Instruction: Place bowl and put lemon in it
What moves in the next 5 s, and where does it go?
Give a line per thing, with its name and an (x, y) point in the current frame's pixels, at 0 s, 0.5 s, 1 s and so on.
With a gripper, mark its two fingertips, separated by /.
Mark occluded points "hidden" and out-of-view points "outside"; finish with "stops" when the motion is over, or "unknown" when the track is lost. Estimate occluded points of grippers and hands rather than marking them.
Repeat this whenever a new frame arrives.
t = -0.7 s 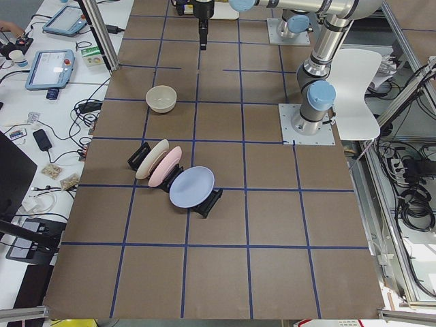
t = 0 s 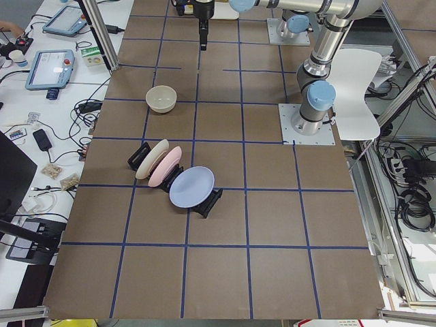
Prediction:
cream bowl: (161, 99) (161, 99) (161, 99) (161, 99) (161, 99) (166, 88) (172, 75) (178, 63) (188, 62) (196, 61) (196, 61)
yellow lemon: hidden hidden hidden hidden (193, 3) hidden hidden hidden hidden (185, 8) (186, 30)
right gripper: (204, 50)/(204, 46) (189, 63)/(189, 58) (174, 75)/(174, 70) (165, 92)/(165, 87) (161, 114)/(162, 109) (166, 105)/(166, 101) (172, 91)/(172, 87) (178, 77)/(178, 74) (187, 74)/(187, 71) (196, 70)/(196, 67) (197, 64)/(197, 61)
left gripper: (181, 15)/(181, 12) outside outside outside (192, 4)/(192, 1) outside outside outside outside (185, 12)/(185, 6) (185, 33)/(186, 27)

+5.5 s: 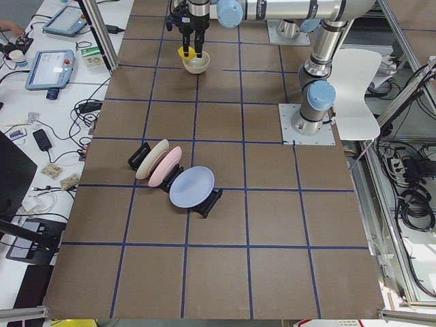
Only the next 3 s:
yellow lemon: (187, 52) (192, 57) (196, 60) stops
left gripper: (186, 57)/(187, 50) (192, 61)/(192, 54) (196, 57)/(196, 51) (193, 39)/(193, 33) (189, 29)/(189, 24) (183, 23)/(184, 19) (178, 18)/(178, 14)

